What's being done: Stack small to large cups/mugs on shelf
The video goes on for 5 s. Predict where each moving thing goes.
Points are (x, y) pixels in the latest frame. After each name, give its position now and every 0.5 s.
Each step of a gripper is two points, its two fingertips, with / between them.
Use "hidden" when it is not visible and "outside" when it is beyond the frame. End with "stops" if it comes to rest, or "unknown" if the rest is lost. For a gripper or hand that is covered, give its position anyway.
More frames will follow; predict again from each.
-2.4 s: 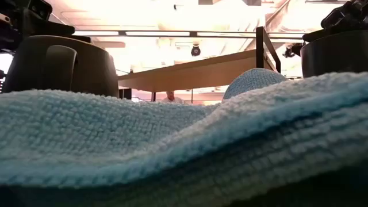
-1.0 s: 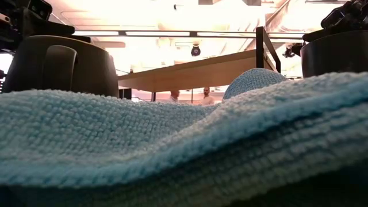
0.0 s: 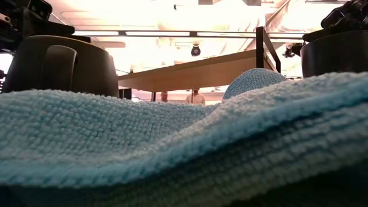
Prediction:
left gripper: (75, 29)/(90, 40) (75, 29)/(90, 40) (75, 27)/(88, 40) (76, 24)/(84, 42) (76, 20)/(81, 41) (76, 10)/(84, 35) (74, 2)/(86, 29) (65, 1)/(80, 26) (58, 0)/(72, 22) (50, 0)/(64, 16) outside
right gripper: (302, 37)/(292, 49) (302, 37)/(292, 49) (301, 36)/(290, 48) (298, 33)/(288, 47) (296, 28)/(288, 44) (296, 16)/(299, 38) (297, 5)/(305, 32) (298, 3)/(294, 23) (298, 5)/(289, 23) (296, 9)/(288, 27) (305, 2)/(300, 7)

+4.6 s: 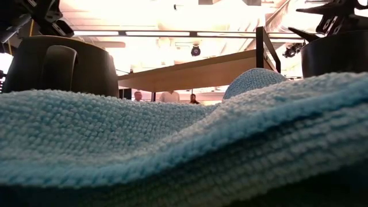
left gripper: (49, 0)/(62, 14) outside outside outside outside outside (32, 6)/(55, 12) (39, 1)/(62, 12) (72, 49)/(85, 46) (72, 58)/(78, 55) (72, 62)/(78, 58)
right gripper: (296, 10)/(288, 28) (308, 0)/(304, 1) outside outside outside outside outside outside outside outside outside

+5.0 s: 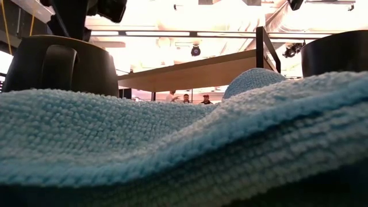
black mug with handle: (60, 87) (60, 87) (60, 87) (60, 87) (60, 87) (60, 87) (59, 86) (48, 84) (46, 76) (83, 47) (121, 25)
left gripper: (72, 62)/(78, 58) (70, 66)/(83, 60) (72, 68)/(89, 63) (74, 68)/(91, 64) (73, 68)/(92, 65) (71, 68)/(87, 66) (70, 67)/(81, 66) (59, 64)/(69, 64) (57, 57)/(66, 57) (86, 30)/(95, 31) (120, 10)/(126, 12)

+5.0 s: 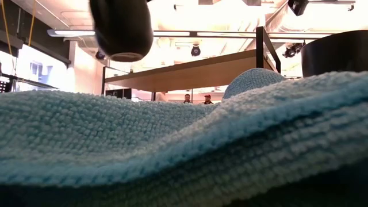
black mug with handle: (121, 25) (134, 40) (143, 48) (145, 48) (147, 56) stops
left gripper: (120, 10)/(126, 12) (133, 27)/(139, 28) (143, 37)/(148, 38) (145, 37)/(151, 38) (147, 47)/(152, 48) (147, 48)/(152, 48) (147, 48)/(153, 49) stops

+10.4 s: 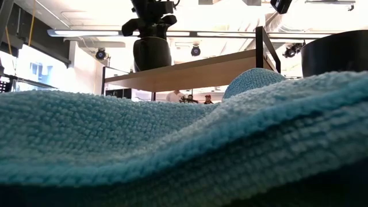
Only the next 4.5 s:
left gripper: (151, 48)/(158, 49) (152, 47)/(159, 47) (152, 45)/(161, 46) (152, 46)/(165, 47) (154, 43)/(168, 44) (158, 37)/(166, 38) outside outside outside outside

